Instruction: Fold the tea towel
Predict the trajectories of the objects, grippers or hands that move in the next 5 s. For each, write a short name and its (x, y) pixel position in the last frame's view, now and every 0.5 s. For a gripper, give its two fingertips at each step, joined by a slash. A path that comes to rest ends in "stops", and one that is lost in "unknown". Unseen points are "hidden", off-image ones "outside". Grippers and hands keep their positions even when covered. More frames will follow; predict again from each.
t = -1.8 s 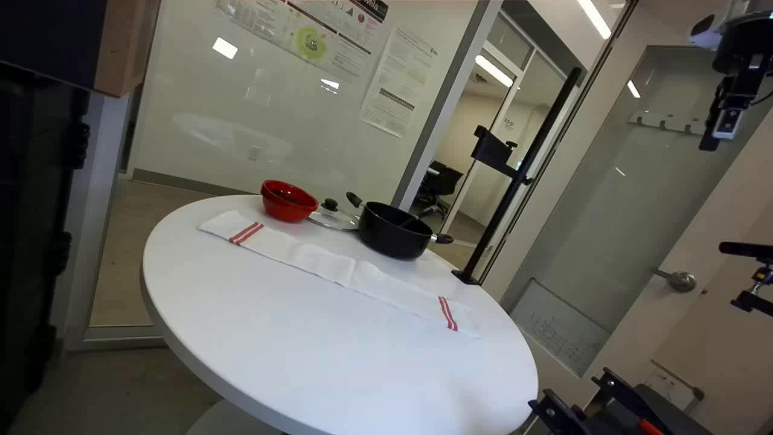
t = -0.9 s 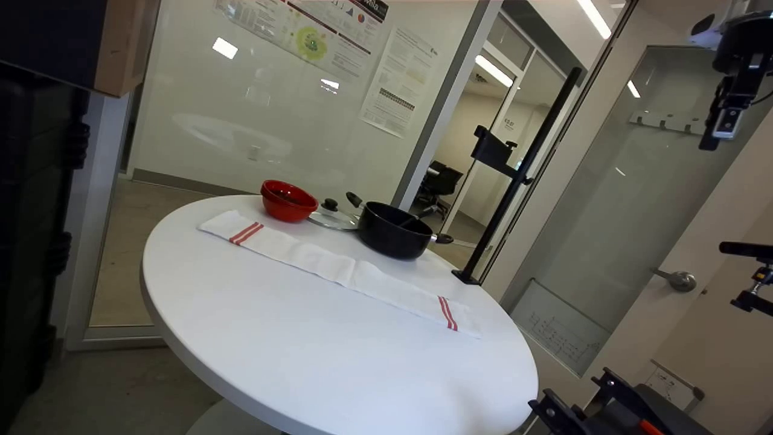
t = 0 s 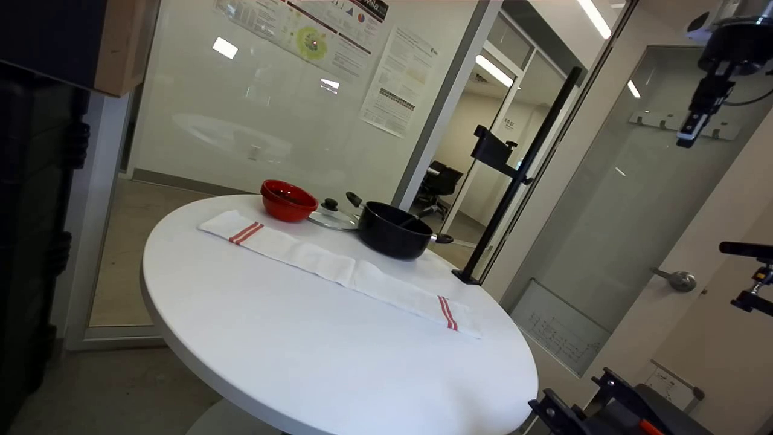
gripper: (684, 147)/(682, 140) (677, 163)/(657, 156) (677, 169)/(657, 163) (660, 183)/(644, 181) (647, 205)/(617, 203) (640, 242)/(609, 239) (636, 248)/(601, 242) (609, 259)/(571, 248) (591, 294)/(553, 284) (558, 299)/(523, 288) (518, 293)/(486, 281)

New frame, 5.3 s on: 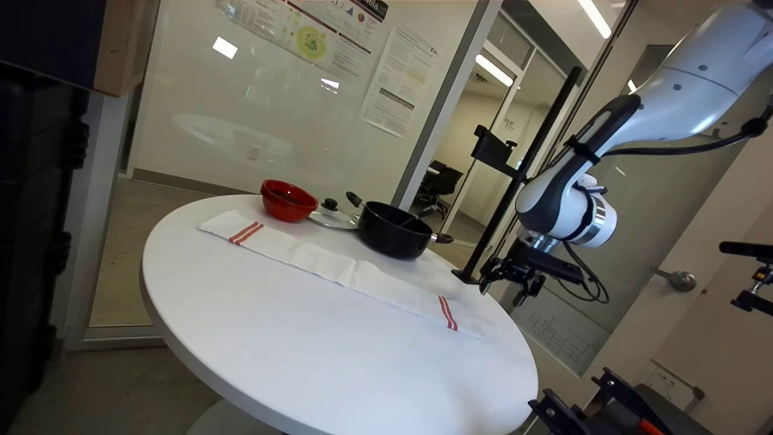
white tea towel with red stripes: (341, 271) (341, 271) (341, 271) (341, 270) (342, 268) (361, 262) (394, 256) (424, 254) (431, 274) (412, 266) (397, 254)
gripper: (513, 305)/(482, 295) (502, 326)/(472, 317) (481, 325)/(456, 318) (466, 316)/(457, 314) (461, 303)/(460, 303) (473, 250)/(471, 249) (493, 200)/(491, 199) (518, 197)/(516, 196) (513, 230)/(511, 229) (467, 220)/(465, 219) (442, 193)/(439, 192)

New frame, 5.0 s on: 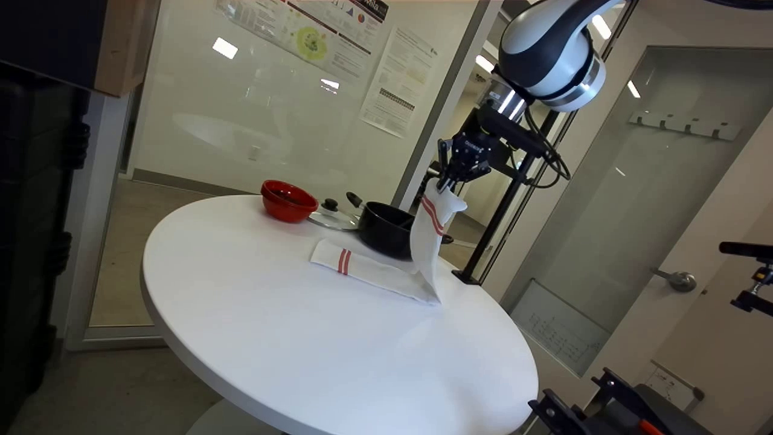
white tea towel with red stripes: (397, 254) (395, 257) (388, 262) (383, 264) (379, 265) (375, 267) stops
gripper: (442, 193)/(439, 192) (443, 197)/(441, 195) (430, 212)/(428, 211) (407, 192)/(405, 190) (396, 205)/(393, 204) (392, 234)/(389, 233) (386, 236)/(384, 236) (417, 249)/(415, 248) (400, 251)/(398, 251) (375, 234)/(373, 234) (378, 236)/(376, 235)

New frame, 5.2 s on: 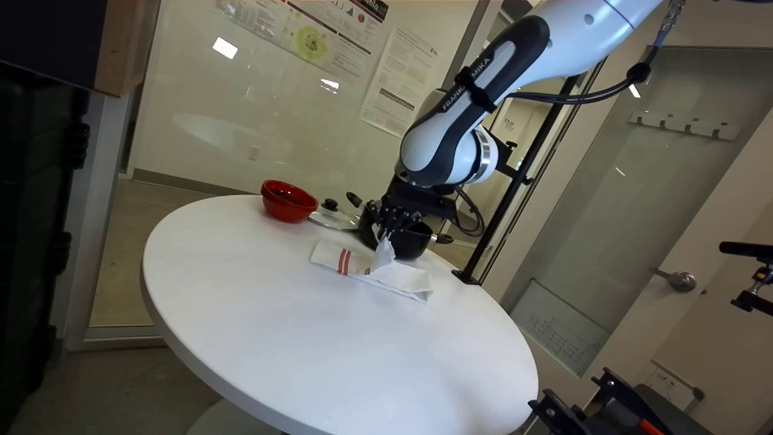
gripper: (382, 240)/(380, 239) (376, 254)/(373, 254) (350, 249)/(348, 248) (337, 242)/(335, 241) (336, 243)/(334, 243) (336, 243)/(334, 243) (341, 245)/(329, 241) (348, 240)/(319, 230) (370, 236)/(336, 226) (425, 225)/(393, 217) (472, 238)/(440, 231)

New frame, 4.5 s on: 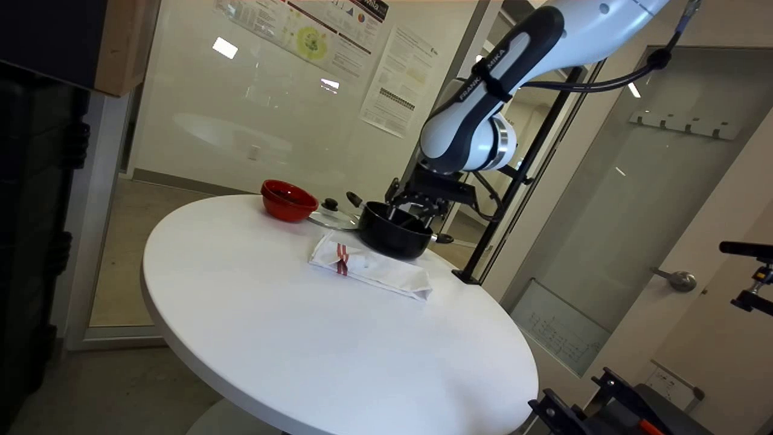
gripper: (422, 226)/(390, 218) (470, 236)/(437, 229) (494, 258)/(462, 252) (482, 266)/(451, 259) (480, 268)/(449, 261) (474, 272)/(443, 264) (471, 295)/(441, 288) (462, 295)/(431, 289) (446, 281)/(416, 275) (447, 283)/(417, 278) (445, 289)/(429, 287)

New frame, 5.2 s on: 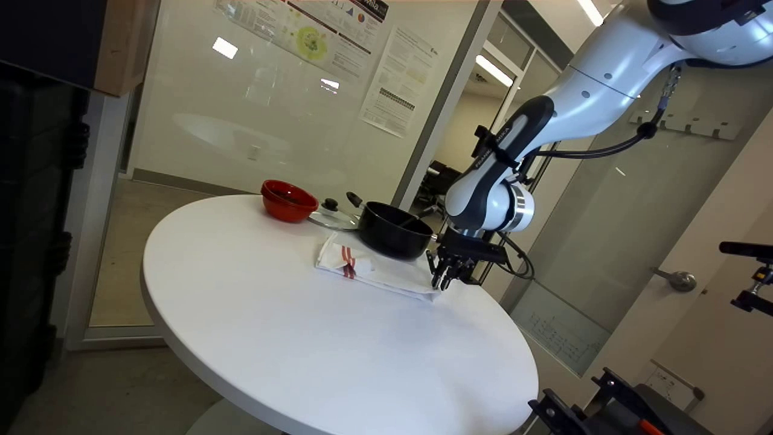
white tea towel with red stripes: (377, 268) (378, 269) (372, 265) (366, 261) (360, 256) (359, 264) (356, 258) (346, 253) (345, 260) stops
gripper: (442, 289)/(434, 288) (438, 289)/(438, 289) (425, 267)/(425, 267) (394, 204)/(394, 204) (380, 232)/(379, 232) (390, 274)/(390, 274) (367, 232)/(366, 232) (347, 223)/(346, 223) (367, 260)/(351, 261) (388, 268)/(356, 272) (385, 259)/(352, 262)

